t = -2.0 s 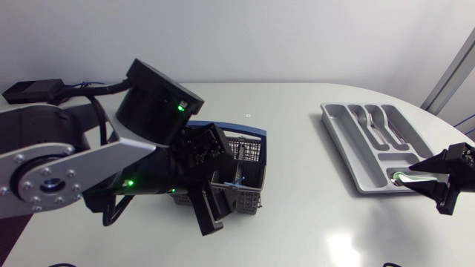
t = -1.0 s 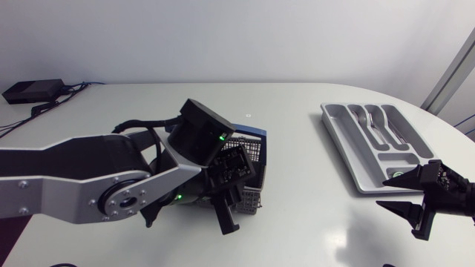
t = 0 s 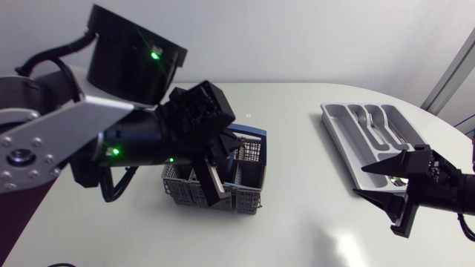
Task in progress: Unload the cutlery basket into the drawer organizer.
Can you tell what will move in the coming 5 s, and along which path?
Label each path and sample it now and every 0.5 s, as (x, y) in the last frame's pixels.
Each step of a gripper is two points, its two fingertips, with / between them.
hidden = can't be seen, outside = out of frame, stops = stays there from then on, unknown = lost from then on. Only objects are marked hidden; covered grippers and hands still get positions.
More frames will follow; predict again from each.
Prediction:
blue chopstick: (231, 162) (247, 158) (255, 154) (252, 150) (257, 149) (268, 153) (308, 147) (362, 133) (360, 146) (357, 156) (356, 156)
robot's left gripper: (242, 145)/(242, 146) (248, 127)/(249, 128) (261, 131)/(262, 131) (259, 125)/(260, 126) (262, 123)/(262, 124) (261, 119)/(266, 123) (201, 69)/(222, 79) (199, 135)/(212, 168) (216, 165)/(223, 201) (230, 171)/(234, 194) (238, 176)/(239, 181)
robot's right gripper: (352, 194)/(361, 171) (292, 172)/(304, 150) (256, 172)/(265, 155) (261, 169)/(269, 153) (245, 169)/(253, 155) (247, 159)/(248, 158) (304, 156)/(304, 156) (358, 135)/(359, 135) (354, 148)/(357, 148) (347, 150)/(362, 150) (343, 154)/(360, 151)

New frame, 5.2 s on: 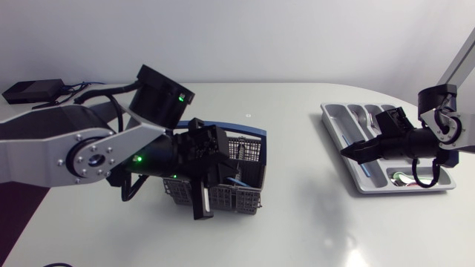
blue chopstick: (239, 182) (239, 186) (239, 186) (239, 185) (239, 182) (240, 168) (247, 162) (255, 165) (266, 161) (351, 125) (366, 128)
robot's left gripper: (238, 173)/(238, 175) (230, 165)/(232, 178) (223, 166)/(226, 191) (237, 173)/(239, 184) (238, 178)/(238, 179) (237, 156)/(237, 157) (247, 145)/(247, 146) (254, 150)/(254, 151) (248, 81)/(257, 101) (169, 60)/(185, 70) (136, 93)/(152, 101)
robot's right gripper: (339, 154)/(356, 150) (331, 158)/(348, 151) (320, 169)/(337, 159) (318, 174)/(334, 163) (314, 177)/(330, 166) (306, 181)/(321, 164) (270, 196)/(284, 165) (251, 182)/(257, 170) (259, 179)/(260, 178) (340, 143)/(341, 142) (360, 142)/(361, 142)

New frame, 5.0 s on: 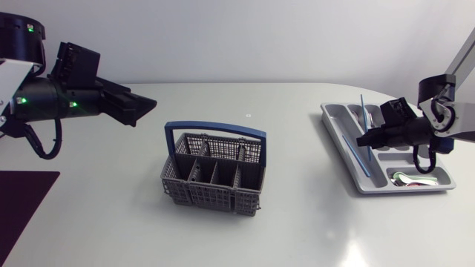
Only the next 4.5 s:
blue chopstick: (366, 128) (356, 144) (356, 155) (356, 155) hidden (356, 155) stops
gray cutlery basket with blue handle: (214, 171) (214, 171) (214, 171) (214, 171) (220, 168) (228, 158) stops
robot's left gripper: (136, 93)/(152, 101) (138, 117)/(163, 131) (138, 135)/(161, 150) (141, 158)/(161, 178) (158, 164)/(175, 187) (168, 156)/(185, 178) (167, 153)/(184, 175) (134, 134)/(158, 152) (89, 120)/(123, 136) (72, 122)/(112, 138)
robot's right gripper: (360, 142)/(361, 142) (354, 152)/(358, 152) (335, 138)/(352, 132) (281, 174)/(297, 161) (270, 189)/(285, 175) (275, 173)/(290, 161) (276, 172)/(293, 160) (293, 159)/(319, 143) (338, 143)/(372, 131) (371, 141)/(415, 129)

